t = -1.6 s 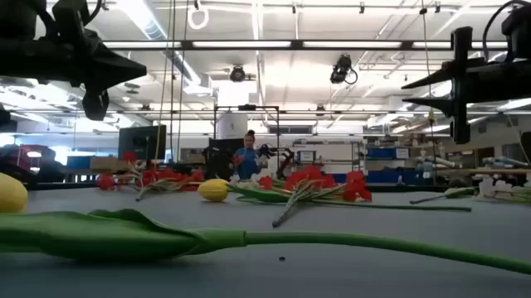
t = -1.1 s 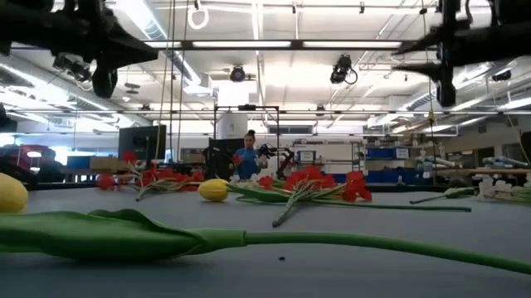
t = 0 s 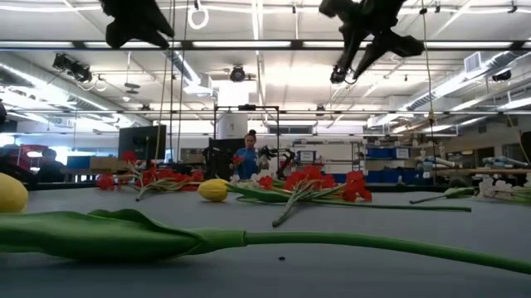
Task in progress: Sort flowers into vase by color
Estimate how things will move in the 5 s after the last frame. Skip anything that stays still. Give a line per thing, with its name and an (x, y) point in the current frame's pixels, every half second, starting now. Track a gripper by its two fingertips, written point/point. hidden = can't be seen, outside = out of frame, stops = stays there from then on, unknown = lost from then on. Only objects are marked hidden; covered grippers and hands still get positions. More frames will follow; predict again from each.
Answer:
white blossom sprig: (504, 190) (504, 190) (504, 190) (504, 190) (504, 189) (502, 186) (478, 162) (429, 104) (375, 33) (359, 12) hidden
robot's left gripper: (167, 51)/(172, 41) (168, 61)/(172, 53) (173, 72)/(178, 65) (177, 79)/(182, 73) (179, 84)/(184, 77) (180, 84)/(185, 77) (179, 83)/(185, 75) (183, 73)/(187, 62) (222, 14)/outside outside outside
robot's right gripper: (345, 74)/(356, 79) (422, 122)/(441, 119) (454, 167)/(482, 164) outside outside outside (526, 191)/(528, 192) (442, 114)/(443, 114) (376, 37)/(377, 38) outside outside

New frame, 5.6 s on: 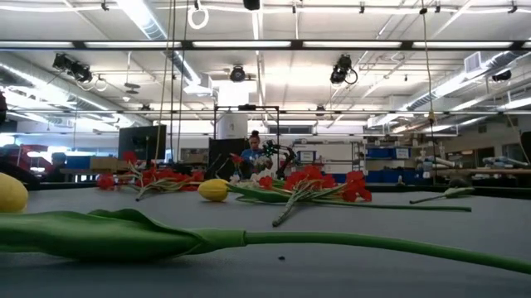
white blossom sprig: hidden hidden hidden hidden hidden (319, 7) (357, 8) (393, 5) hidden hidden hidden

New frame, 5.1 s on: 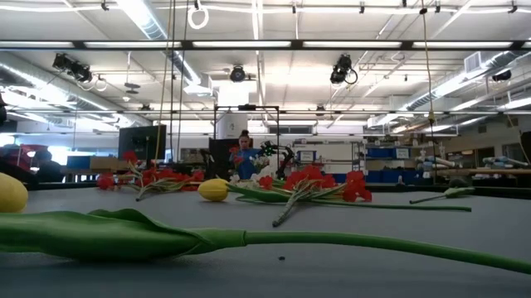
robot's right gripper: outside outside outside outside outside outside outside outside outside outside outside/(519, 13)

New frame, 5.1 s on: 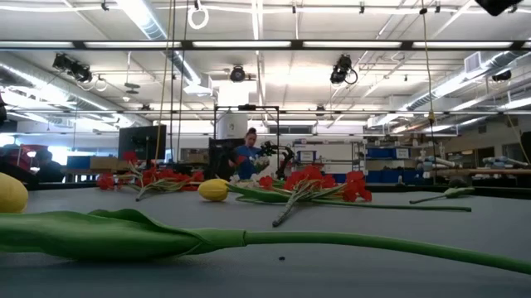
single pale flower with leafy stem: (451, 192) (451, 192) (451, 192) (451, 192) (449, 192) (443, 192) (422, 182) (387, 130) (378, 24) hidden hidden
robot's right gripper: outside/(487, 9) (369, 30)/(377, 49) (376, 135)/(399, 138) (414, 169)/(438, 165) (429, 195)/(454, 193) (435, 200)/(445, 199) (424, 192)/(424, 192) (394, 138)/(394, 138) (388, 38)/(388, 38) outside outside

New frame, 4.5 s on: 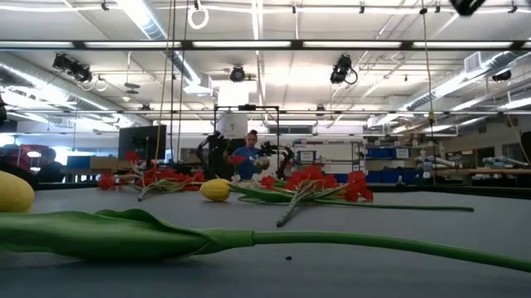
robot's right gripper: outside outside outside outside outside outside outside outside (526, 18)/(474, 58) (395, 64)/(390, 86) (328, 136)/(338, 141)

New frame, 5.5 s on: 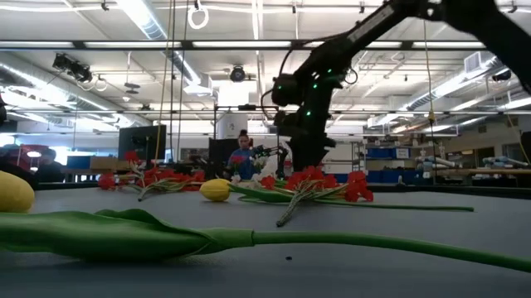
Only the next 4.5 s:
white blossom sprig: (270, 180) (271, 179) (273, 177) (276, 176) (281, 150) (288, 83) (364, 28) hidden hidden hidden
robot's right gripper: (296, 173)/(306, 174) (290, 183)/(300, 184) (287, 185)/(298, 186) (296, 194)/(302, 194) (294, 168)/(295, 168) (290, 88)/(291, 88) (353, 24)/(353, 25) outside outside outside

